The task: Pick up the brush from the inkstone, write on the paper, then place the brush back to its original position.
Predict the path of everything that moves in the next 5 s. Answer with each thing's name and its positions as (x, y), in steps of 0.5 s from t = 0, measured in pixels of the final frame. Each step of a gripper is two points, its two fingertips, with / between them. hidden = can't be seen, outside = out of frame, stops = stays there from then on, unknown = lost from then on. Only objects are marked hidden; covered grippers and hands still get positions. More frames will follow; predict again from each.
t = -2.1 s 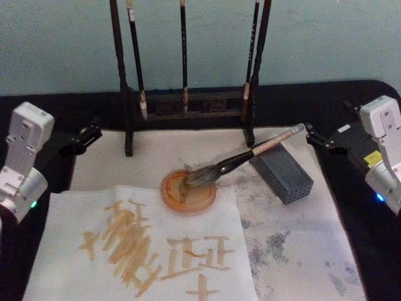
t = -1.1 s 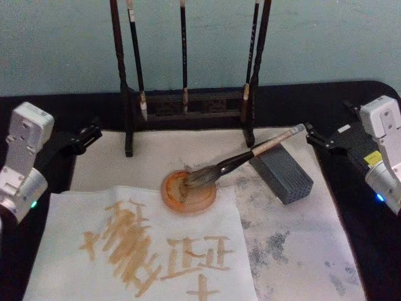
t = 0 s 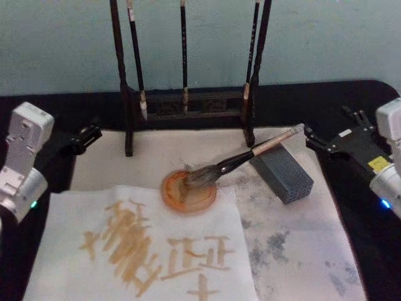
robot's right gripper: (307, 131)/(344, 112) (310, 130)/(342, 122) (309, 129)/(330, 138) (310, 130)/(326, 146) (302, 130)/(315, 148) (297, 127)/(309, 145) (293, 126)/(304, 144) (288, 127)/(299, 145) (284, 129)/(295, 148) stops

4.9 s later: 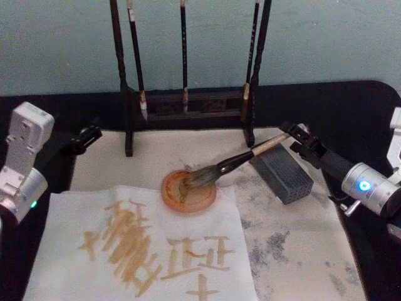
large calligraphy brush: (241, 157) (241, 157) (241, 157) (241, 157) (241, 157) (242, 157) (243, 154) (244, 150) (243, 145) (232, 142) (212, 149)
robot's right gripper: (284, 129)/(295, 148) (284, 128)/(295, 147) (285, 128)/(295, 146) (286, 132)/(292, 143) (289, 136)/(291, 140) (289, 136)/(291, 140) (292, 131)/(294, 135) (290, 116)/(292, 119) (285, 109)/(288, 111) (274, 99)/(277, 100) (249, 103)/(253, 103)

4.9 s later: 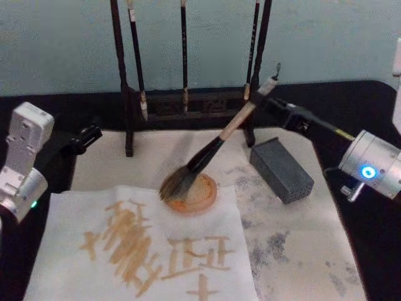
large calligraphy brush: (216, 144) (195, 170) (196, 185) (205, 193) (225, 185) (217, 170) (199, 180) (209, 188) (216, 190) (213, 194) (209, 198)
robot's right gripper: (258, 98)/(261, 98) (225, 125)/(229, 122) (208, 150)/(213, 147) (234, 152)/(238, 149) (258, 147)/(262, 144) (261, 120)/(265, 118) (226, 139)/(229, 137) (239, 152)/(243, 150) (270, 135)/(274, 134) (265, 124)/(269, 122) (239, 152)/(242, 150)

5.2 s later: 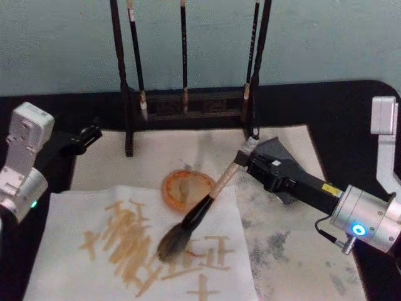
large calligraphy brush: (208, 200) (222, 187) (236, 174) (226, 147) (224, 143) (228, 147) (233, 152) (234, 154) (234, 156) (236, 158) (237, 159)
robot's right gripper: (241, 158)/(244, 156) (261, 156)/(264, 155) (277, 138)/(281, 137) (272, 107)/(275, 107) (269, 105)/(272, 107) (272, 116)/(275, 118) (276, 121)/(279, 124) (278, 127)/(281, 130) (281, 131)/(283, 134) (283, 136)/(286, 139) (284, 139)/(287, 143)

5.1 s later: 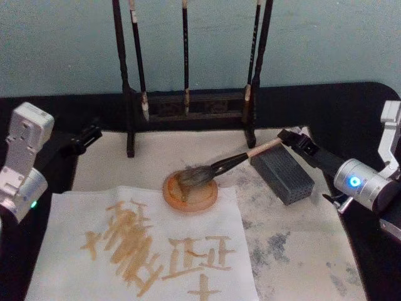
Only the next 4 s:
robot's right gripper: (284, 139)/(287, 143) (284, 140)/(287, 143) (281, 142)/(288, 148) (279, 134)/(297, 148) (278, 129)/(299, 143) (282, 131)/(306, 142) (287, 131)/(316, 135) (290, 130)/(322, 128) (271, 142)/(305, 129)

